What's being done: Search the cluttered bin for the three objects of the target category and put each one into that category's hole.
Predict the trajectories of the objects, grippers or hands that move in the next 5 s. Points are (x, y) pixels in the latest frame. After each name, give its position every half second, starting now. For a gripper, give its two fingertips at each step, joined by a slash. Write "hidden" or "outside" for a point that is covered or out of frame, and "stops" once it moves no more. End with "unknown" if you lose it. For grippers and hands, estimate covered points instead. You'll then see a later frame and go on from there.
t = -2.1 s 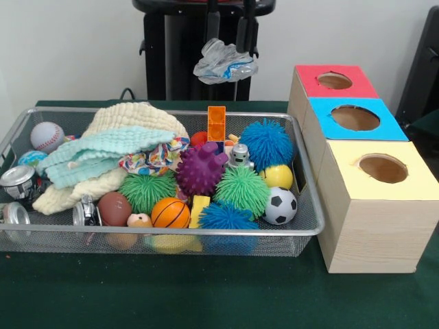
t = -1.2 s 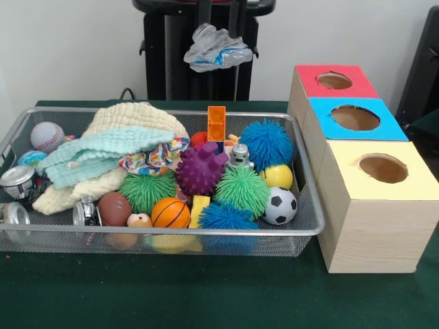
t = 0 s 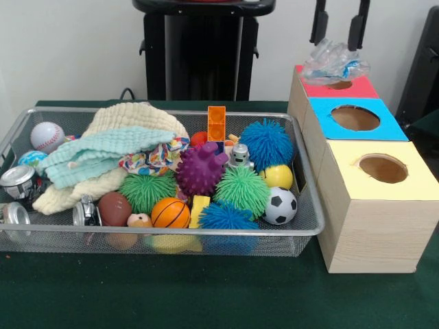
crumpled clear plastic bottle: (335, 64) (354, 77) (357, 99) (355, 114) (350, 119) (356, 113) (366, 110) (370, 114) (362, 121) stops
gripper: (339, 48)/(319, 46) (361, 63)/(342, 60) (363, 84)/(345, 81) (362, 99)/(345, 96) (356, 108)/(340, 105) (361, 103)/(345, 100) (374, 96)/(359, 93) (375, 106)/(360, 103) (367, 113)/(352, 109) (369, 112)/(355, 108) (373, 109)/(359, 105)

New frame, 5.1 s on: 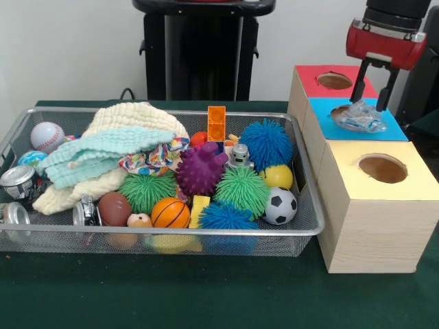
crumpled clear plastic bottle: (361, 117) (353, 116) (352, 116) (351, 116) (351, 116) hidden hidden hidden hidden hidden hidden
gripper: (370, 108)/(356, 105) (356, 105)/(354, 105) (357, 106)/(352, 104) (364, 110)/(339, 103) (364, 103)/(339, 96) (366, 71)/(340, 64) (360, 71)/(334, 64) (318, 87)/(292, 77) (273, 96)/(246, 85) (227, 96)/(201, 83) (170, 105)/(146, 92)

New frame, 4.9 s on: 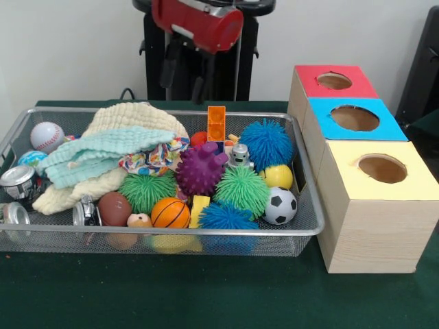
mint green cloth: (99, 154) (99, 154) (99, 154) (99, 154) (99, 154) (99, 154) (98, 154) (95, 156) (89, 153) stops
crumpled polka-dot paper: (155, 158) (155, 158) (155, 158) (155, 158) (155, 158) (155, 158) (155, 158) (156, 155) (161, 145) (163, 142) (163, 149)
crushed silver can: (86, 215) (86, 215) (86, 215) (86, 215) (86, 215) (86, 215) (86, 215) (86, 215) (85, 215) (83, 216) (77, 220)
gripper: (189, 100)/(164, 87) (142, 110)/(120, 98) (140, 122)/(117, 111) (159, 138)/(136, 128) (171, 138)/(149, 128) (167, 133)/(145, 123) (156, 136)/(135, 126) (152, 145)/(133, 135) (148, 154)/(130, 144) (139, 155)/(139, 155) (142, 153)/(142, 153)

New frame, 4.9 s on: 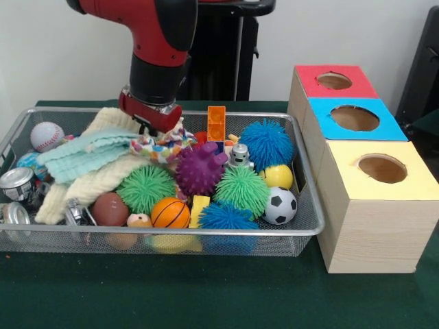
cream cloth: (108, 158) (115, 154) (139, 153) (167, 156) (191, 167) (202, 174) (201, 176) (196, 178) stops
mint green cloth: (90, 153) (100, 154) (122, 160) (148, 172) (182, 185) (208, 191) (209, 190) (205, 191) stops
crumpled polka-dot paper: (163, 146) (164, 160) (184, 192) (195, 206) (207, 208) (220, 209) stops
crushed silver can: (80, 218) (69, 226) stops
gripper: (141, 154)/(141, 154) (144, 133)/(144, 133) (149, 123)/(149, 123) (183, 141)/(183, 141) (224, 159)/(224, 159) (259, 170)/(259, 170) (265, 175)/(265, 175) (254, 169)/(229, 163) (239, 154)/(215, 146) (246, 113)/(222, 104) (213, 99)/(188, 88)

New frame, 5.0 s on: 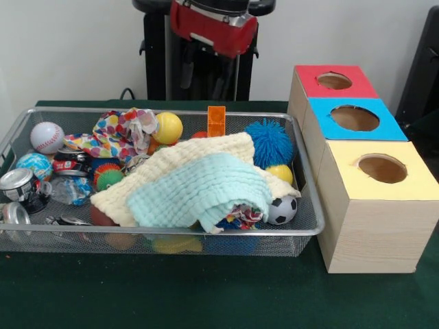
gripper: (206, 100)/(181, 88) (159, 109)/(134, 96) (125, 126)/(102, 113) (101, 142)/(80, 127) (85, 164)/(66, 149) (83, 175)/(64, 160) (69, 183)/(51, 168) (55, 190)/(39, 175) (51, 194)/(35, 180) (71, 194)/(56, 181) (89, 193)/(74, 181)

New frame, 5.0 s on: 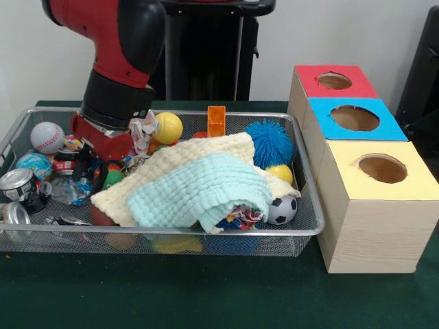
crushed bottle with blue label: (67, 190) (67, 190) (67, 188) (68, 189) (68, 189) (68, 190) (70, 197) (72, 211) (71, 215) (60, 212) (59, 212)
crushed silver can: (69, 226) (71, 224) (71, 225) (71, 225) (71, 225) (71, 225) (71, 225) (74, 221) (84, 213) (89, 213) (89, 215)
gripper: (88, 193)/(74, 181) (94, 192)/(79, 180) (101, 193)/(86, 180) (96, 186)/(80, 173) (79, 170)/(64, 156) (65, 174)/(52, 161) (69, 183)/(56, 170) (75, 201)/(61, 190) (81, 210)/(66, 201) (97, 213)/(81, 207) (99, 211)/(83, 206)

